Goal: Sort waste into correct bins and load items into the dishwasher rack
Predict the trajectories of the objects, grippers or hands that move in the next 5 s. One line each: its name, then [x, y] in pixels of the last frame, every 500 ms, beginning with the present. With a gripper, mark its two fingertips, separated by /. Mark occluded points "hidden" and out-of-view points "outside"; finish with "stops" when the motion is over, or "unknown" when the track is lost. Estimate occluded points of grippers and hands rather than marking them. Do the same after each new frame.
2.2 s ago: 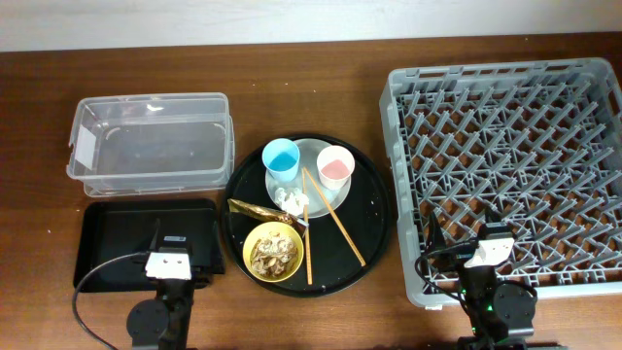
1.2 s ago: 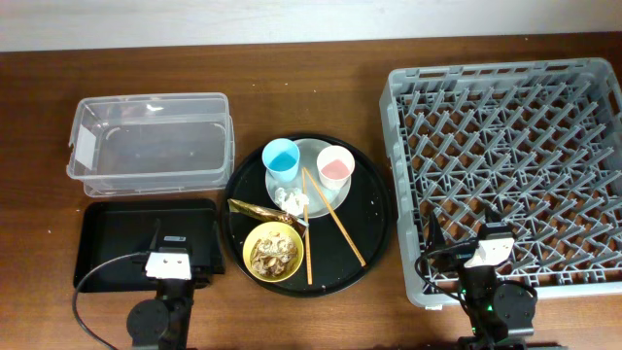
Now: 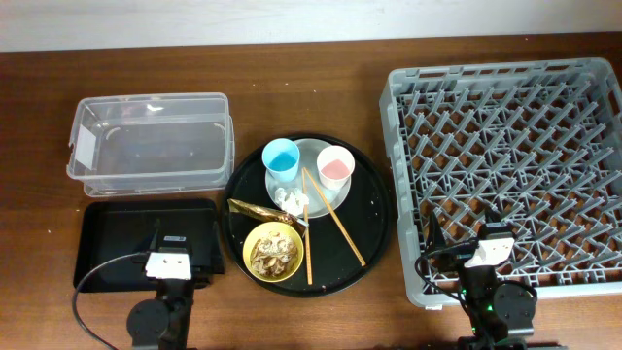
gold wrapper: [267, 213] [267, 213] [267, 213] [267, 213] [267, 213] [267, 213] [269, 198] [249, 177] [196, 157] [182, 155] [182, 155]
robot's left gripper: [160, 221]/[214, 224] [186, 225]/[237, 239] [192, 191]/[242, 203] [215, 209]/[215, 209] [209, 218]/[234, 202] [243, 217]/[261, 200] [254, 207]/[254, 207] [234, 166]/[234, 166] [154, 139]/[154, 139] [155, 150]/[181, 130] [273, 201]/[299, 201]

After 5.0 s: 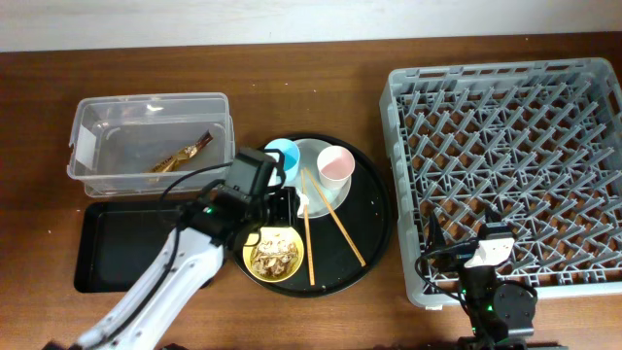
crumpled white napkin: [291, 200] [291, 200] [291, 200] hidden hidden hidden [183, 168] stops
yellow bowl: [273, 252] [273, 252] [273, 252] [273, 252] [273, 252] [273, 252] [273, 252] [273, 252] [254, 246] [191, 227] [157, 213]
food scraps: [273, 255] [273, 255] [273, 255] [273, 255] [273, 255] [273, 255] [273, 255] [273, 255] [254, 250] [187, 232] [151, 241]
robot's left gripper: [273, 201]/[299, 201] [280, 202]/[294, 202] [283, 204]/[296, 204] [279, 188]/[279, 188] [164, 148]/[165, 148] [172, 159]/[203, 150] [290, 249]/[305, 251] [296, 258]/[309, 260] [295, 258]/[295, 258] [213, 218]/[213, 218] [154, 214]/[154, 214]

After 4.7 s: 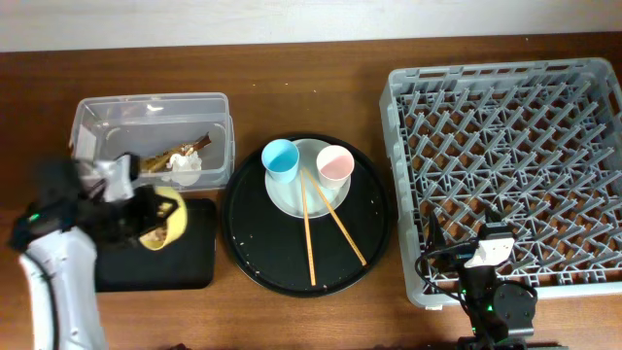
yellow bowl: [161, 218] [154, 210] [141, 213] [140, 214] [162, 240] [176, 257] [176, 257] [176, 248] [180, 219] [249, 217] [293, 221]
food scraps: [155, 224] [148, 253] stops
robot's left gripper: [180, 204]/[180, 204] [153, 206]/[153, 206] [136, 209]/[136, 209] [135, 209]/[135, 208] [134, 208]/[134, 208] [145, 240]/[159, 230] [143, 280]/[156, 268] [155, 276]/[155, 276] [160, 235]/[160, 235] [233, 223]/[233, 223] [271, 228]/[271, 228]
robot's right gripper: [433, 214]/[483, 209] [433, 214]/[483, 209] [433, 214]/[483, 209] [433, 214]/[483, 209] [474, 206]/[537, 200] [443, 190]/[497, 186] [436, 206]/[489, 202] [435, 209]/[488, 204] [434, 211]/[487, 205] [402, 223]/[440, 212] [333, 218]/[359, 205]

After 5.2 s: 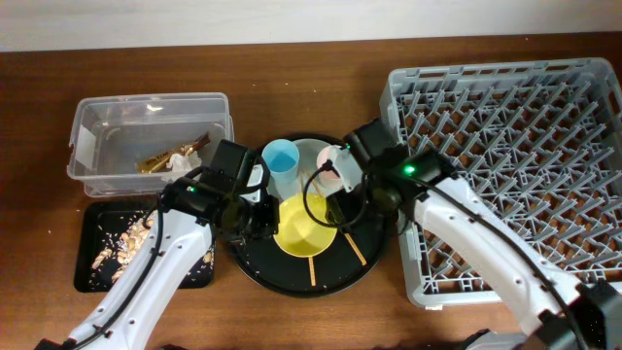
yellow bowl: [305, 225] [309, 225] [327, 211] [495, 110] [548, 95] [511, 112] [494, 123] stops
robot's left gripper: [276, 227]/[276, 227] [280, 228]/[280, 228] [272, 224]/[302, 218] [266, 223]/[309, 215] [266, 223]/[309, 215] [266, 223]/[309, 215] [262, 221]/[304, 211] [188, 220]/[220, 187] stops
robot's right gripper: [327, 219]/[346, 210] [331, 217]/[338, 213] [354, 194]/[354, 194] [527, 71]/[528, 71] [552, 94]/[552, 94] [478, 102]/[496, 90] [407, 121]/[431, 116] [331, 173]/[346, 166] [344, 160]/[353, 157] [330, 166]/[339, 163] [319, 173]/[327, 170]

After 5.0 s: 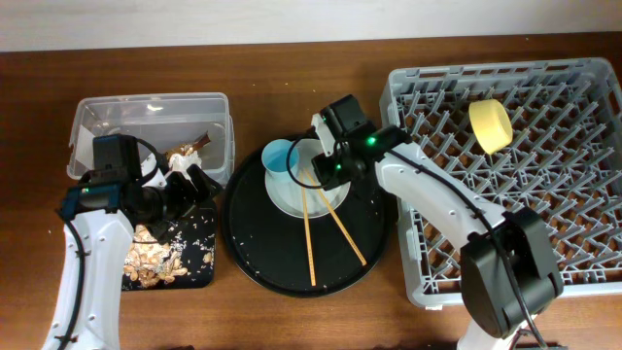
pink cup: hidden hidden hidden hidden hidden [390, 158] [333, 228] [259, 241] stops
wooden chopstick: [307, 227] [307, 227] [307, 227] [307, 227] [307, 227] [307, 229] [294, 219] [271, 202] stops
robot's right gripper: [319, 173]/[327, 170] [321, 166]/[321, 166] [317, 172]/[326, 168] [321, 171]/[321, 171] [324, 173]/[324, 173] [423, 130]/[423, 130] [429, 150]/[435, 150] [353, 165]/[368, 158] [275, 161]/[292, 146] [258, 173]/[272, 158] [272, 172]/[273, 172]

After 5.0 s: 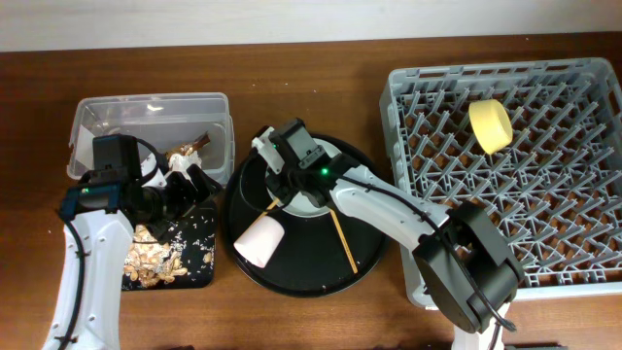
blue cup: hidden hidden [418, 153] [426, 159] [437, 167] [449, 172] [454, 182] [455, 186] stops
robot's right gripper: [272, 172]/[273, 172] [299, 134]/[299, 134] [423, 144]/[423, 144] [447, 156]/[447, 156] [450, 160]/[450, 160] [463, 172]/[467, 177] [490, 178]/[505, 187] [449, 160]/[454, 161] [462, 195]/[469, 196] [409, 166]/[426, 164] [400, 190]/[405, 189]

